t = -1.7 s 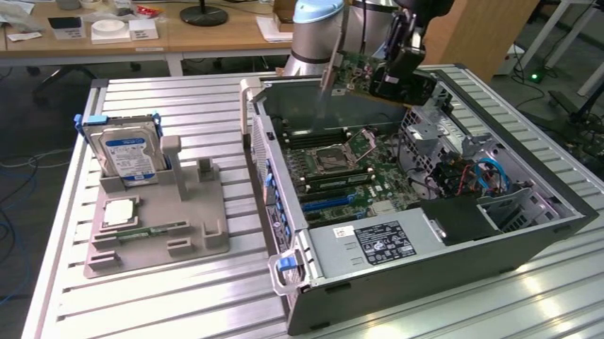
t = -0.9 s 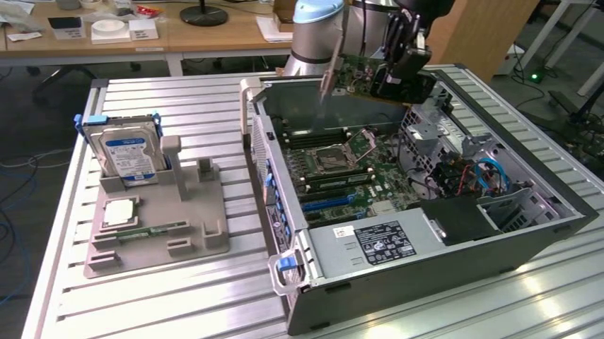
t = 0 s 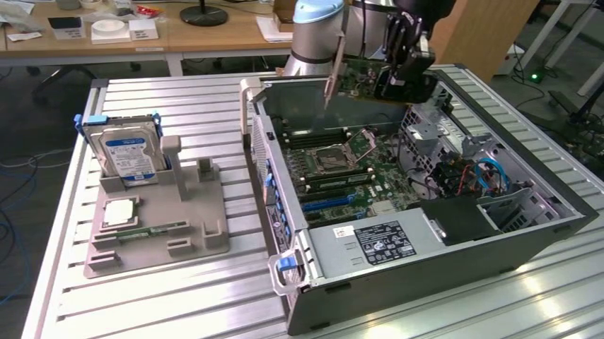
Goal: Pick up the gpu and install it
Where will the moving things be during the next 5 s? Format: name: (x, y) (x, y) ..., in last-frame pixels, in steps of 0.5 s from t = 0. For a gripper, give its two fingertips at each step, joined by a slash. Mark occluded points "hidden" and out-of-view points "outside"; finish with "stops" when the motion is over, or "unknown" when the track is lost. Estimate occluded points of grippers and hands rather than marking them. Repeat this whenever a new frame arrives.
graphics card with metal bracket: (382, 81) (385, 82) (387, 84) (389, 86) (390, 87) (389, 89) (387, 91) (386, 93) (385, 94) (384, 96) (382, 98)
gripper: (384, 88)/(387, 95) (387, 89)/(390, 96) (387, 90)/(391, 98) (390, 91)/(395, 98) (391, 92)/(396, 99) (389, 93)/(394, 101) (387, 97)/(392, 104) (386, 99)/(390, 106) (386, 99)/(390, 106) (384, 100)/(389, 107) (381, 103)/(386, 110)

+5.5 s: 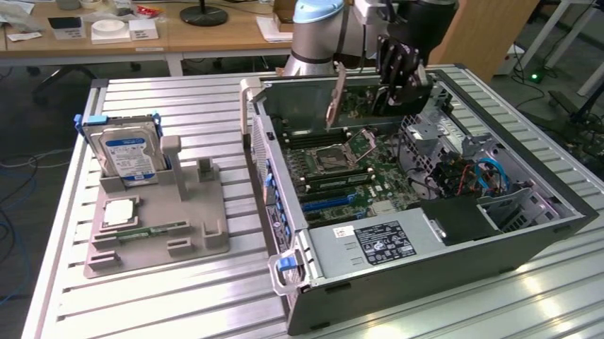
graphics card with metal bracket: (381, 101) (381, 101) (381, 102) (379, 104) (379, 106) (380, 109) (378, 111) (376, 113) (376, 116) (374, 119) (373, 122)
gripper: (381, 105)/(385, 112) (380, 105)/(384, 113) (380, 106)/(384, 113) (379, 107)/(383, 114) (379, 109)/(383, 117) (381, 112)/(385, 120) (377, 113)/(382, 121) (377, 117)/(382, 125) (376, 120)/(381, 128) (375, 123)/(380, 131) (374, 127)/(379, 135)

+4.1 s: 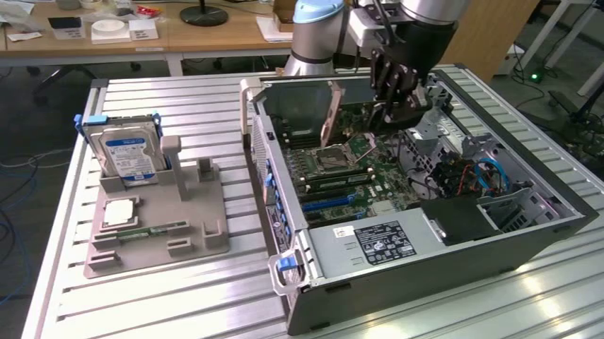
graphics card with metal bracket: (376, 117) (374, 120) (373, 122) (371, 125) (370, 128) (370, 129) (369, 130) (369, 131) (367, 134) (366, 137) (365, 140)
gripper: (376, 120)/(381, 128) (375, 124)/(380, 132) (374, 127)/(379, 135) (371, 130)/(375, 138) (370, 131)/(375, 139) (370, 131)/(375, 139) (370, 132)/(375, 140) (370, 133)/(374, 142) (370, 135)/(374, 144) (369, 140)/(373, 148) (368, 143)/(372, 152)

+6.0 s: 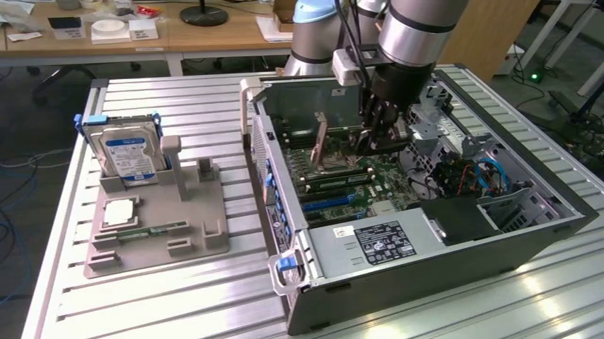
graphics card with metal bracket: (362, 143) (360, 146) (357, 150) (353, 154) (351, 157) (350, 159) (348, 162) (347, 163) (346, 164) (345, 167) (343, 170)
gripper: (365, 145)/(369, 153) (362, 148)/(365, 156) (359, 152)/(362, 160) (355, 155)/(359, 163) (355, 159)/(358, 167) (351, 162)/(354, 171) (350, 164)/(353, 173) (350, 166)/(353, 175) (348, 167)/(352, 175) (346, 169)/(349, 178) (344, 172)/(348, 181)

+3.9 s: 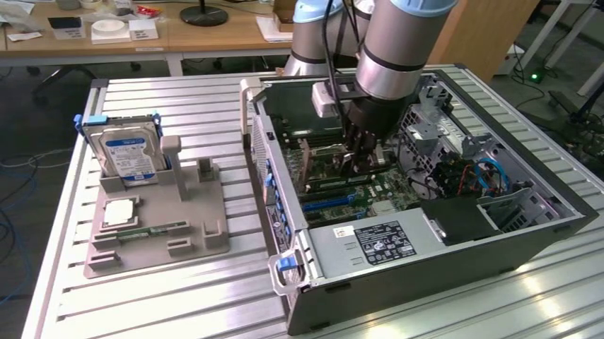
graphics card with metal bracket: (346, 164) (345, 167) (343, 170) (342, 173) (340, 176) (338, 179) (338, 181) stops
gripper: (349, 167)/(353, 175) (346, 168)/(349, 177) (345, 172)/(349, 180) (343, 174)/(346, 183) (342, 177)/(345, 185) (339, 180)/(343, 188) (339, 182)/(342, 191) (339, 184)/(342, 193) stops

